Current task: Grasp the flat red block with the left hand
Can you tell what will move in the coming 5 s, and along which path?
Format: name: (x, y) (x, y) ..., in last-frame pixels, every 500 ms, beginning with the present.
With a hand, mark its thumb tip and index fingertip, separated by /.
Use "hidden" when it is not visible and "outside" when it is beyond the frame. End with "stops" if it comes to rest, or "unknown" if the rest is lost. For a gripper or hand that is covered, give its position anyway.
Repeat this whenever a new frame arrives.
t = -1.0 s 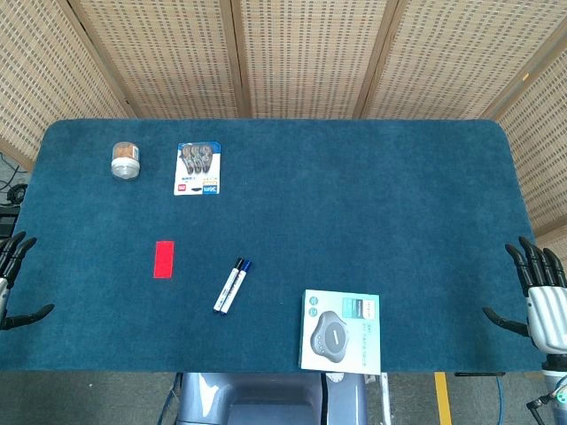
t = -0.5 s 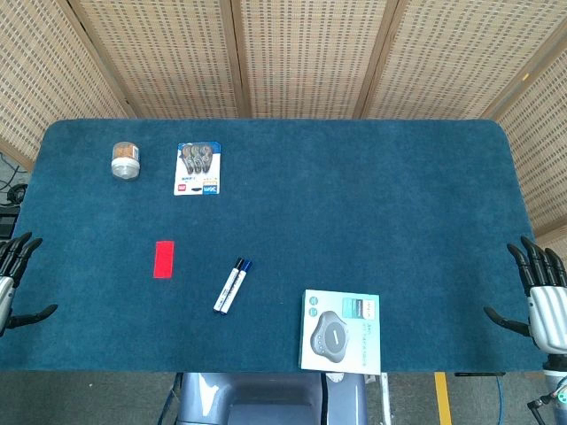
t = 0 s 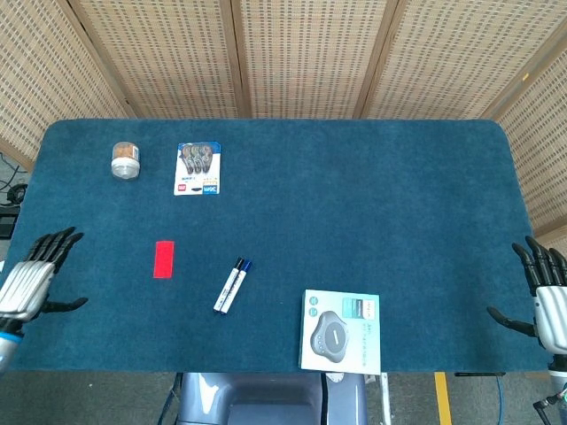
left robot hand: (88, 299)/(83, 234) (138, 259)/(146, 225) (151, 251)/(158, 232) (159, 251)/(165, 237) (161, 252)/(167, 239) (159, 260)/(165, 251) (156, 253)/(161, 241) (158, 245)/(162, 232) (159, 244)/(163, 235) (161, 246)/(163, 239) (162, 246)/(163, 241)

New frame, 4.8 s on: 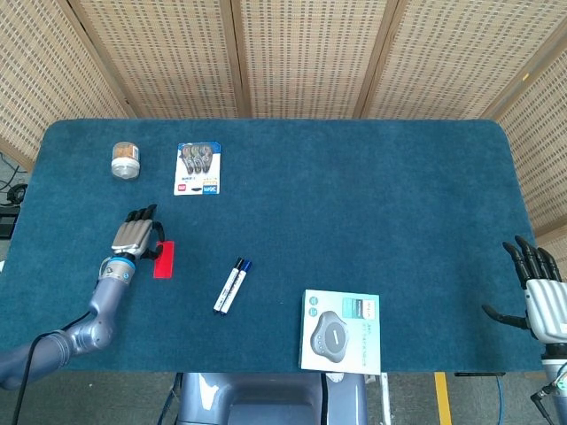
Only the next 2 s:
left robot hand: (162, 246)/(163, 242) (160, 244)/(162, 241) (162, 245)/(163, 243) (162, 244)/(163, 242) (156, 263)/(158, 260)

